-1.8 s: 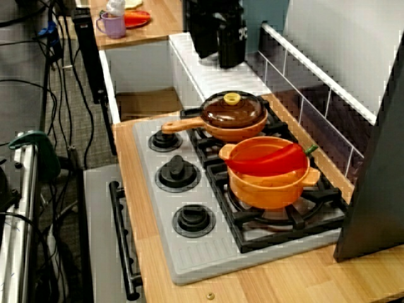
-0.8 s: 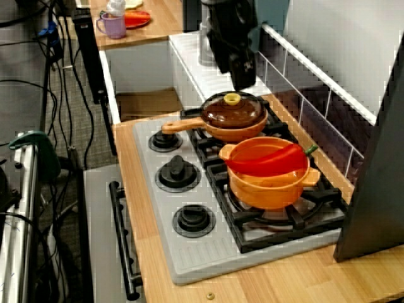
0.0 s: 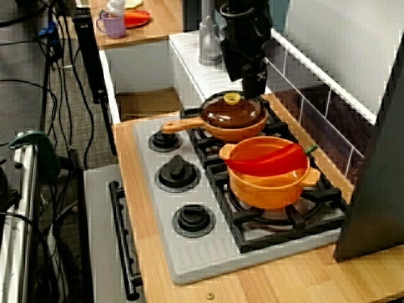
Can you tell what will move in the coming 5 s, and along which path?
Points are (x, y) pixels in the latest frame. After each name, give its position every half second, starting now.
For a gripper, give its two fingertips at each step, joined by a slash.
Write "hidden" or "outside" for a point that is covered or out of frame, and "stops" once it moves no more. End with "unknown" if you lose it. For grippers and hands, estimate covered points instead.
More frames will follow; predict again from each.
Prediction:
glass lid with yellow knob: (232, 109) (232, 109) (232, 109) (233, 110) (233, 107) (211, 92) (198, 83) hidden hidden hidden hidden
black robot gripper: (237, 78)/(254, 96) (231, 88)/(248, 107) (227, 95)/(242, 114) (227, 97)/(238, 110) (230, 99)/(233, 104) (227, 87)/(231, 91) (222, 78)/(232, 86) (216, 74)/(233, 90) (205, 80)/(220, 96) (192, 86)/(204, 103) (186, 93)/(196, 110)

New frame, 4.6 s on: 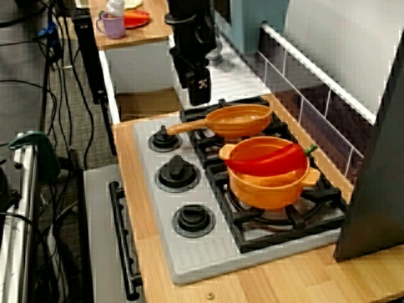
orange frying pan: (231, 122) (231, 122) (231, 122) (231, 122) (231, 122) (231, 122) (231, 121) (230, 118) (227, 113) (224, 107) (224, 105)
black robot gripper: (189, 87)/(201, 104) (185, 95)/(194, 112) (176, 100)/(184, 117) (175, 103)/(183, 120) (181, 111)/(190, 128) (185, 121)/(194, 138) (189, 126)/(196, 139) (191, 128)/(196, 136) (189, 123)/(193, 130) (186, 118)/(191, 124) (187, 116)/(190, 122)

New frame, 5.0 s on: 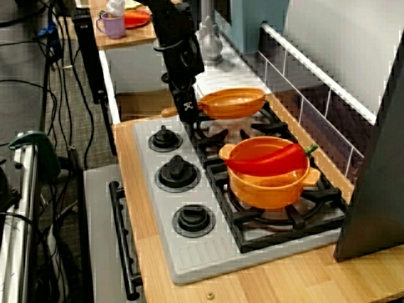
orange frying pan: (224, 105) (226, 107) (226, 110) (225, 112) stops
black robot gripper: (187, 116)/(190, 122) (188, 118)/(191, 124) (187, 120)/(190, 126) (186, 120)/(190, 128) (186, 114)/(192, 127) (187, 106)/(194, 122) (189, 96)/(198, 114) (192, 93)/(201, 110) (195, 88)/(205, 105) (206, 91)/(216, 110) (220, 104)/(232, 122)

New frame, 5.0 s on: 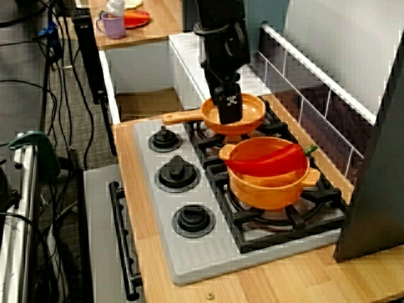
orange two-handled pot: (268, 172) (268, 172) (268, 172) (268, 172) (268, 172) (268, 172) (263, 163) (253, 143) (244, 113) (235, 82) (227, 50)
red chili pepper: (272, 162) (272, 162) (272, 162) (272, 162) (272, 162) (272, 162) (268, 153) (258, 132) (248, 101) (239, 69) (230, 37)
black robot gripper: (220, 104)/(232, 122) (234, 106)/(248, 126) (241, 113)/(256, 133) (242, 117)/(258, 138) (242, 127)/(258, 148) (243, 137)/(257, 157) (245, 138)/(251, 147) (237, 120)/(241, 126) (227, 91)/(231, 97) (218, 61)/(222, 67) (209, 31)/(213, 37)

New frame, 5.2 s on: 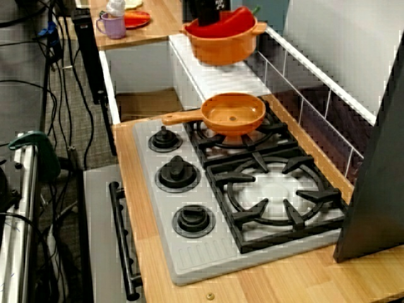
orange two-handled pot: (223, 38) (226, 38) (227, 39) (231, 45) (237, 51) (242, 58) (243, 68) (245, 60) (248, 51) (249, 43) (251, 38)
red chili pepper: (226, 25) (228, 26) (231, 30) (235, 39) (241, 50) (246, 61) (247, 72) (249, 65) (251, 57) (252, 51) (252, 46)
black robot gripper: (205, 20)/(210, 25) (208, 22)/(212, 27) (210, 27)/(215, 32) (214, 33)/(218, 38) (218, 40)/(223, 44) (223, 47)/(228, 51) (224, 56)/(229, 59) (226, 49)/(230, 52) (228, 41)/(232, 44) (229, 35)/(233, 38) (230, 29)/(234, 32)

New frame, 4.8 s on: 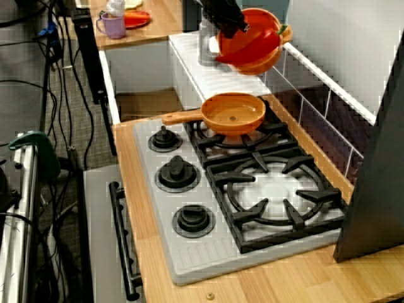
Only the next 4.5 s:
orange two-handled pot: (251, 41) (251, 33) (251, 26) (253, 21) (253, 21) (253, 21) (250, 17) (246, 15) stops
red chili pepper: (254, 49) (251, 42) (249, 37) (250, 34) (251, 36) (251, 37) (246, 37) (243, 96) (243, 107) (243, 107)
black robot gripper: (230, 32)/(234, 35) (230, 23)/(234, 26) (230, 17)/(234, 20) (231, 13)/(236, 15) (232, 13)/(236, 15) (232, 14)/(237, 16) (229, 10)/(233, 12) (224, 8)/(228, 10) stops

